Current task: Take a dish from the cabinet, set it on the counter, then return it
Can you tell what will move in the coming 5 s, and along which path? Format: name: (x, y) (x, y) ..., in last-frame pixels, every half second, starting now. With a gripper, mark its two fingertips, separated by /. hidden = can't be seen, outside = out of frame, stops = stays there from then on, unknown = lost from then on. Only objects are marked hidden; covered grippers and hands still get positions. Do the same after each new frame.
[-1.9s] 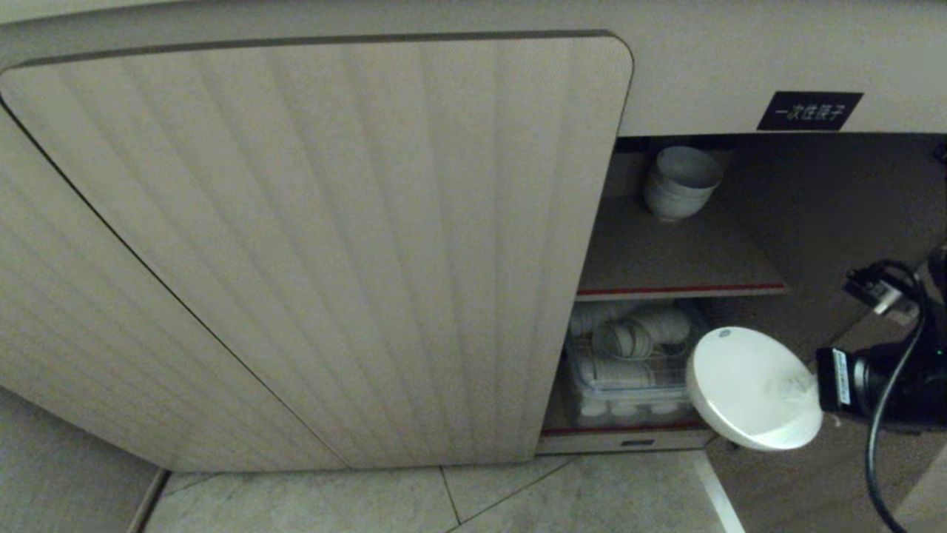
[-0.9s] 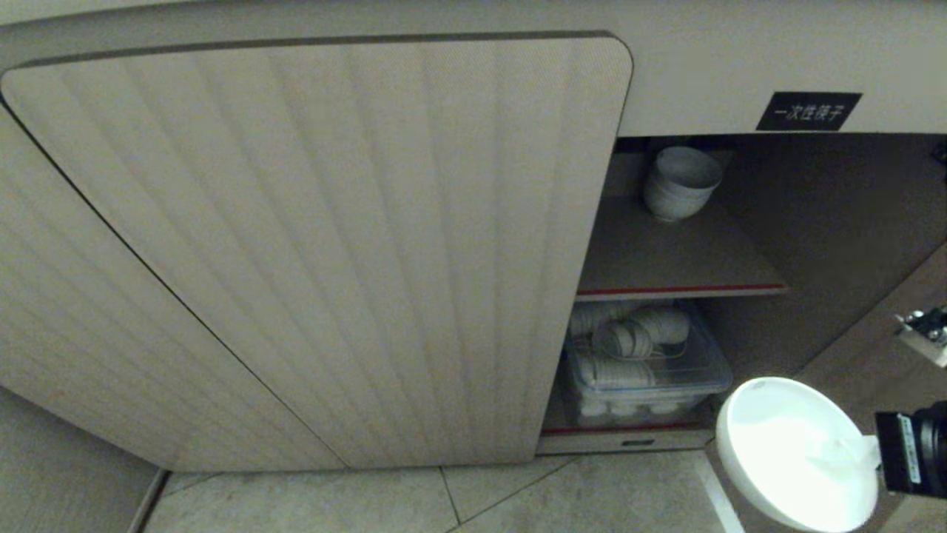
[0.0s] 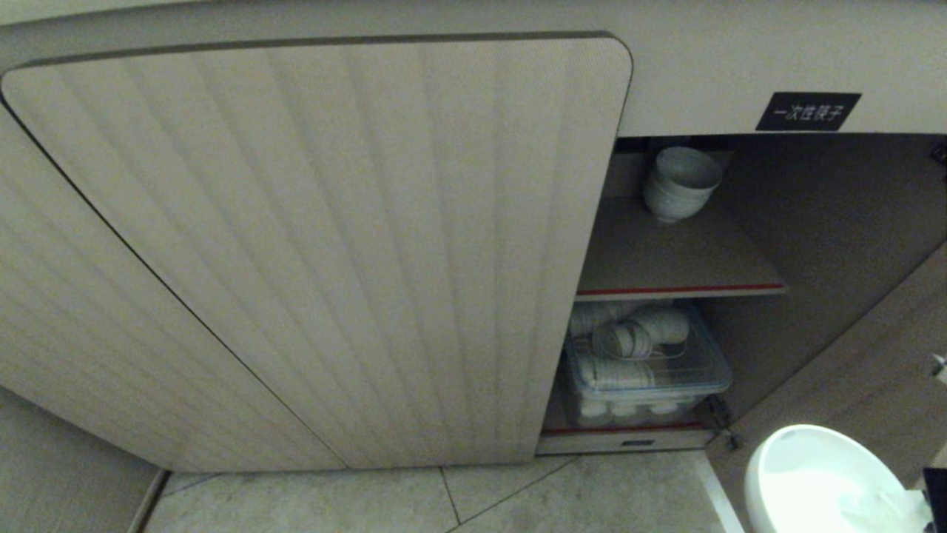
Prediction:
white bowl: (829, 502) (845, 520) stops
robot's right gripper: (848, 500)/(856, 500) (867, 522)/(875, 522) (870, 518)/(878, 518) (870, 517)/(878, 517) (868, 517)/(875, 517) stops

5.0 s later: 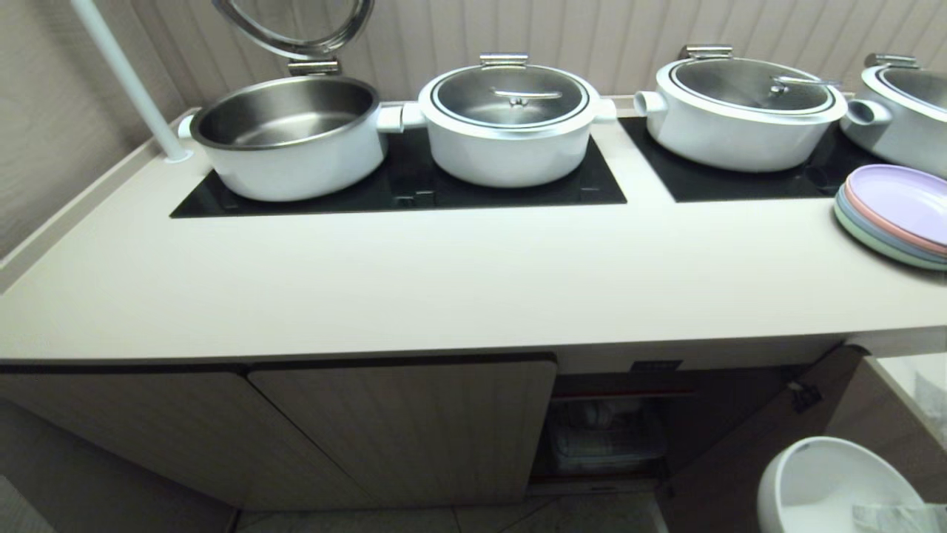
white bowl: (843, 515) (843, 514) (843, 511) (843, 507) (842, 504) (842, 503) (839, 499) stops
robot's right gripper: (862, 512)/(870, 512) (863, 509)/(871, 509) (863, 505)/(871, 505) (862, 501)/(870, 500) (861, 497)/(869, 497) (860, 494)/(868, 494) (857, 492)/(865, 492) stops

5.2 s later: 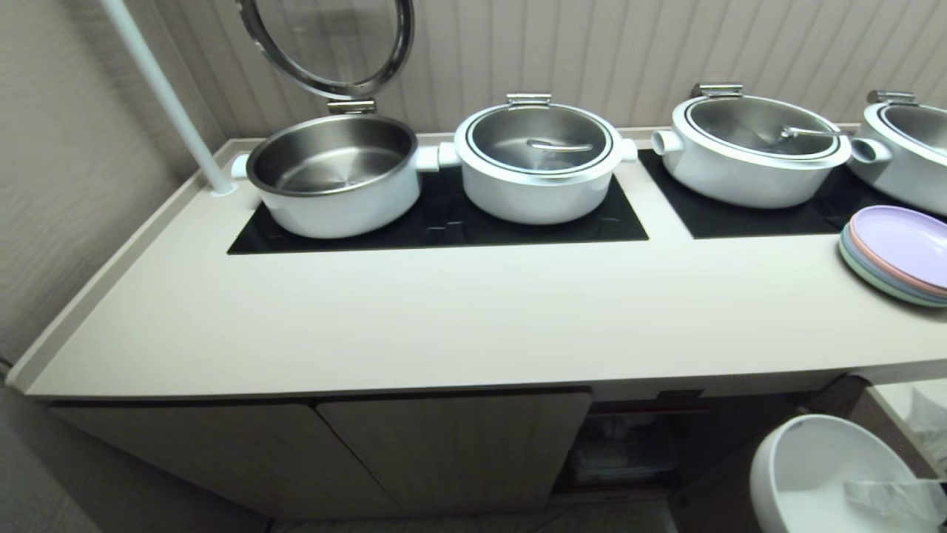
white bowl: (836, 497) (834, 497) (834, 497) (834, 496) (825, 471) (786, 409) (734, 365) (681, 326) (627, 288) (612, 294) (603, 308)
robot's right gripper: (852, 488)/(860, 488) (851, 488)/(859, 488) (850, 488)/(858, 488) (850, 488)/(858, 488) (841, 464)/(848, 464) (800, 402)/(807, 403) (724, 335)/(731, 336) (662, 302)/(668, 305) (637, 291)/(643, 294) (623, 304)/(629, 306) (622, 311)/(628, 312)

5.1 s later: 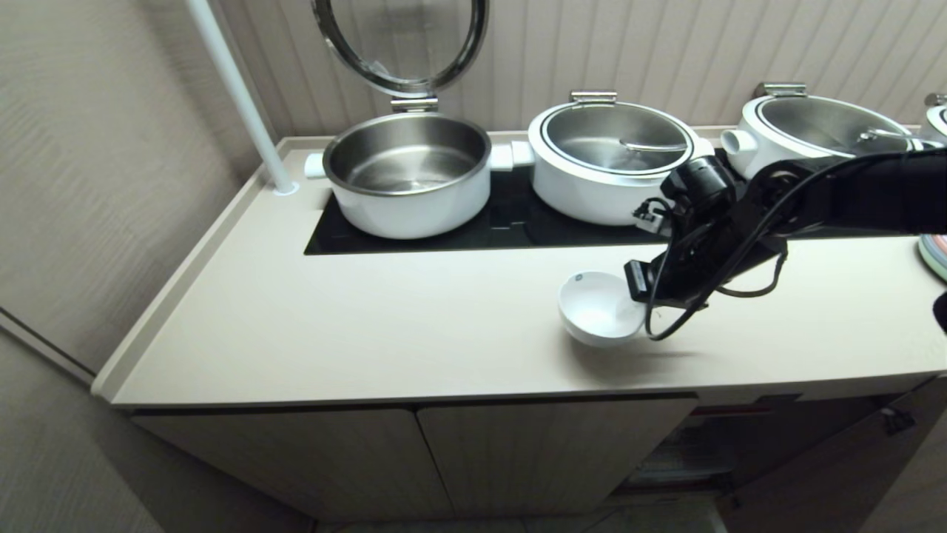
robot's right gripper: (620, 310)/(626, 311) (613, 313)/(619, 314) (612, 315)/(618, 316) (612, 315)/(618, 316) (613, 315)/(619, 315) (611, 313)/(619, 314) (595, 310)/(633, 315) (588, 298)/(636, 304) (592, 276)/(646, 279) (615, 252)/(653, 253) (692, 225)/(695, 225)

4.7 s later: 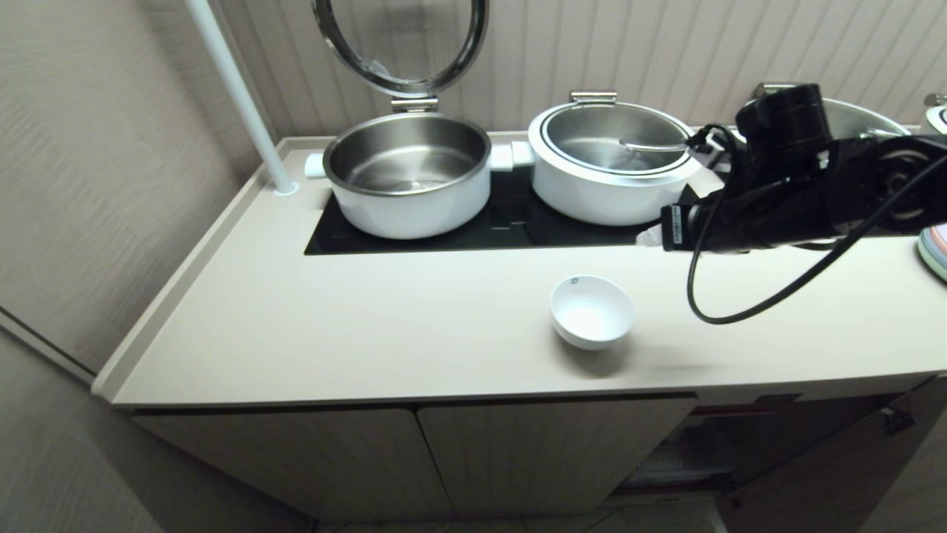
robot's right gripper: (642, 241)/(664, 241) (739, 241)/(741, 241) (838, 384)/(841, 384) (925, 494)/(929, 493) outside outside stops

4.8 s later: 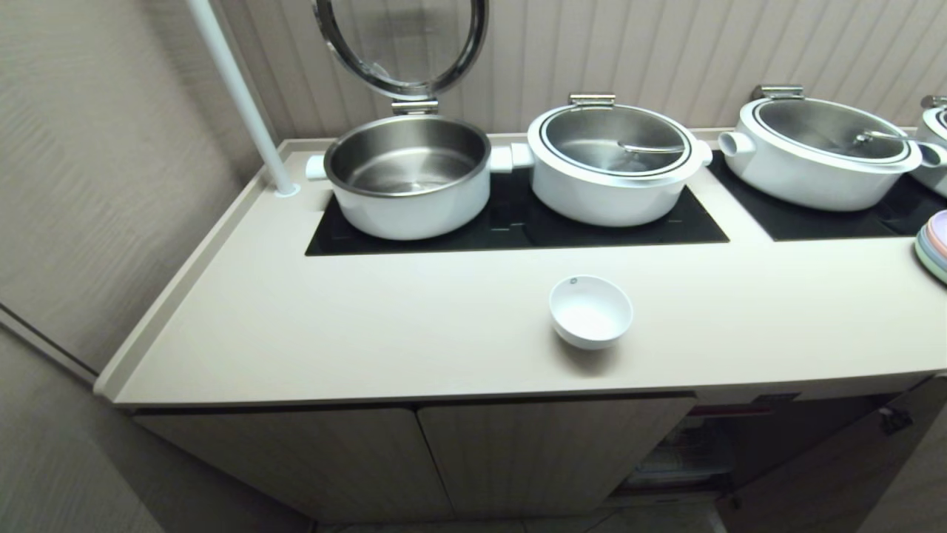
robot's right gripper: outside outside outside outside outside (928, 321)/(931, 321) (730, 292)/(732, 291) (653, 251)/(655, 250) (653, 256)/(655, 255) (644, 290)/(646, 289) (638, 297)/(645, 294)

